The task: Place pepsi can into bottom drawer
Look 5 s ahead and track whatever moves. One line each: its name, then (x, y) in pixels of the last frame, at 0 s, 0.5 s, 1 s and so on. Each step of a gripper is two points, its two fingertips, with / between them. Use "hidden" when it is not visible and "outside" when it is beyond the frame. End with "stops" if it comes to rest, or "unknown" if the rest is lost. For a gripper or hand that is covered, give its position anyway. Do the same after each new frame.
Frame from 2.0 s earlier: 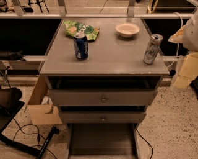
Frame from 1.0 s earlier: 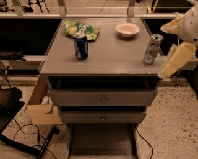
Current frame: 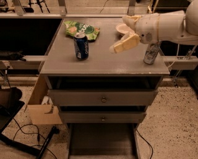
blue pepsi can: (81, 46) (81, 46) (81, 46) (81, 46) (81, 46) (80, 46) (80, 46) (84, 47) (87, 47) (92, 54) (98, 74)
robot gripper: (111, 50)/(123, 18) (108, 49)/(120, 18) (97, 48)/(110, 20) (84, 53)/(100, 29) (75, 57)/(91, 36) (75, 53)/(86, 37) (74, 49)/(81, 39) (78, 50)/(85, 39) (81, 51)/(89, 39) (86, 58)/(93, 47) (92, 79)/(99, 68)

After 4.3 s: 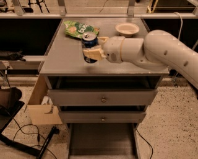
blue pepsi can: (90, 48) (96, 68) (103, 88) (106, 103) (107, 113) (108, 126) (108, 130) (105, 131) (102, 134) (99, 138) (98, 140)
robot gripper: (84, 52)/(91, 40) (90, 72)/(97, 61) (96, 93)/(103, 82) (100, 108)/(107, 97) (102, 119)/(107, 107) (103, 132)/(108, 120) (104, 135)/(108, 123) (101, 137)/(105, 124) (99, 140)/(102, 128) (96, 143)/(99, 132) (95, 145)/(98, 134)

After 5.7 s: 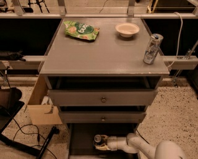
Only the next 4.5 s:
blue pepsi can: (98, 141) (98, 142) (97, 143) (97, 144) (98, 147) (96, 146) stops
robot gripper: (95, 147)/(98, 136) (95, 148)/(97, 137) (95, 149)/(97, 137) (95, 152)/(97, 136) (97, 157)/(99, 131) (100, 157)/(102, 130) (106, 158)/(105, 130) (118, 158)/(111, 133) (127, 158)/(116, 136) (132, 158)/(120, 136)

